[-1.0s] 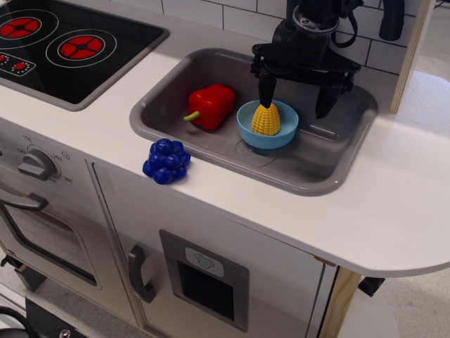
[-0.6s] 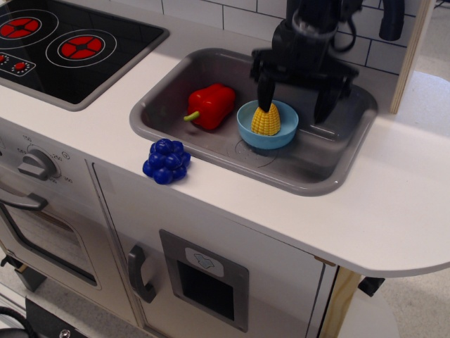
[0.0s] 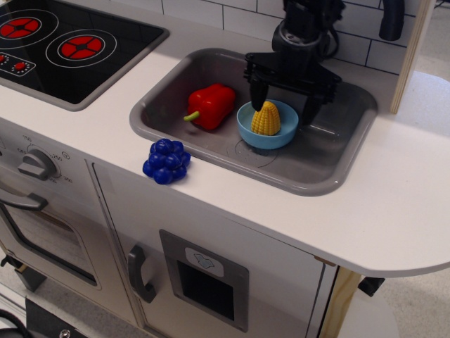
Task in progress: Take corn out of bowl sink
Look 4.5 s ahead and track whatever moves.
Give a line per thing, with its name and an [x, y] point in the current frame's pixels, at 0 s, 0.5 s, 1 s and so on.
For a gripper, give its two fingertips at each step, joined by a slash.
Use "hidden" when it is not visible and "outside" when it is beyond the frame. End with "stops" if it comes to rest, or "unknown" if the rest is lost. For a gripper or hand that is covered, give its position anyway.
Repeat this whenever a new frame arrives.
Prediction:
yellow toy corn: [266, 120] [266, 119] [266, 118] [265, 119] [268, 118] [296, 113] [325, 108] [321, 139] [308, 156] [307, 156]
black robot gripper: [257, 111]/[306, 125] [249, 104]/[296, 117] [240, 115]/[287, 126] [249, 119]/[282, 126] [253, 118]/[285, 122] [282, 114]/[315, 116] [311, 110]/[345, 111] [309, 140]/[343, 141] [296, 155]/[335, 154] [288, 153]/[338, 152]

